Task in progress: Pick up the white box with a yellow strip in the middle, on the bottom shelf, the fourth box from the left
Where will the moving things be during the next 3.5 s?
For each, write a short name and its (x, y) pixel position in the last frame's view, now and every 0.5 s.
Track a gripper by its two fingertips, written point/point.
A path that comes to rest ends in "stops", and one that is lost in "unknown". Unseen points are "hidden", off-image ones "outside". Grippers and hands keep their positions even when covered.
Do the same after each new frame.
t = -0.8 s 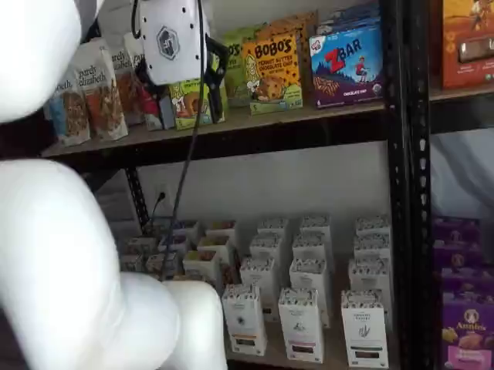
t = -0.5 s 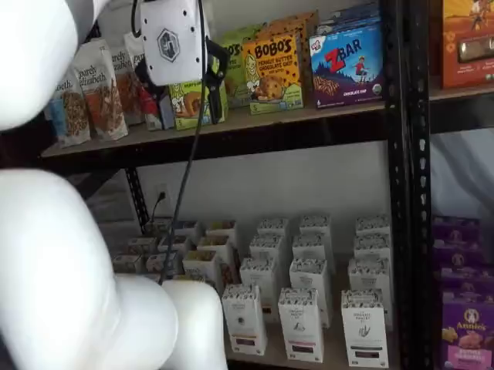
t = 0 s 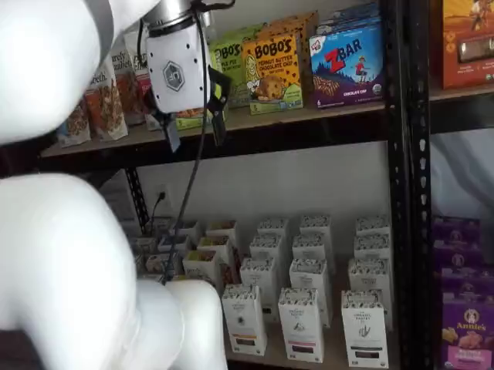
gripper: (177, 141)/(219, 135) (191, 169)/(230, 165) (193, 196)/(230, 192) (185, 221)/(218, 218) (186, 239)/(216, 236) (191, 255)/(221, 255) (202, 267)/(230, 266) (208, 275)/(235, 274)

